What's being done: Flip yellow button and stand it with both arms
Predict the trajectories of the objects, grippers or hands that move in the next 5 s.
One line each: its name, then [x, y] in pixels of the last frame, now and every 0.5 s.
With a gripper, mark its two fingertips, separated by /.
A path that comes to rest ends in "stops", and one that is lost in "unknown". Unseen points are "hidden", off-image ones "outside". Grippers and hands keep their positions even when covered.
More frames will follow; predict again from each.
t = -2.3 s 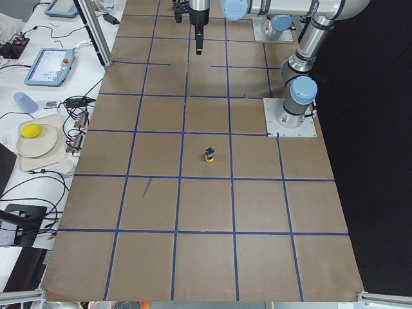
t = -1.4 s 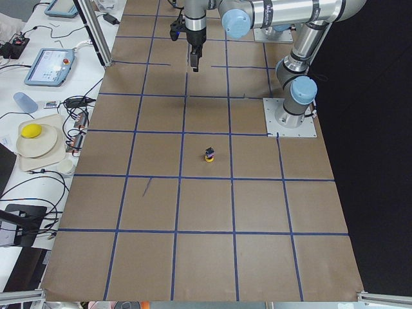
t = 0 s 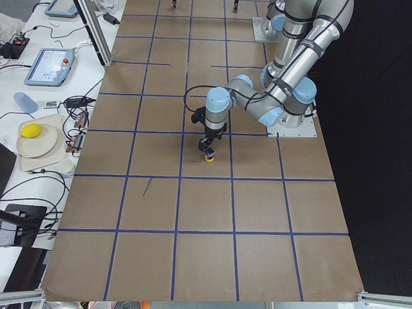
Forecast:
robot's left gripper: [206, 149]/[218, 137] [202, 156]/[215, 144] [203, 156]/[215, 145] [204, 156]/[215, 147] [205, 156]/[213, 149] [204, 149]/[210, 144] [208, 118]/[213, 112] [209, 85]/[213, 78] [207, 47]/[209, 39] [205, 14]/[206, 6] outside

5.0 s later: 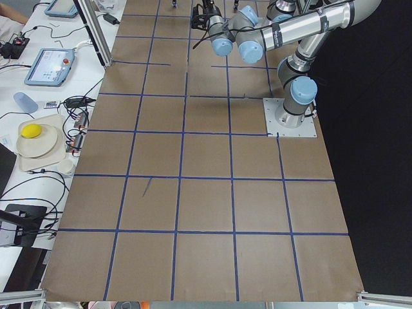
robot's left gripper: outside outside outside outside outside outside [207, 5]/outside [205, 19]/outside [196, 38]/[195, 18] [192, 52]/[192, 37] [190, 50]/[191, 38]

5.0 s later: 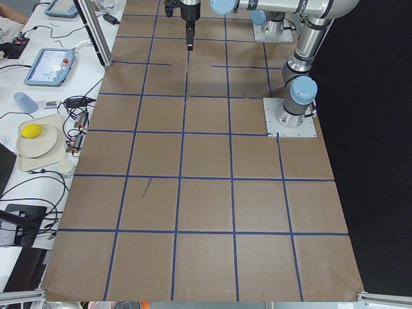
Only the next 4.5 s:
robot's right gripper: outside outside outside [208, 0]/outside [208, 3]/[204, 0] outside outside outside outside outside

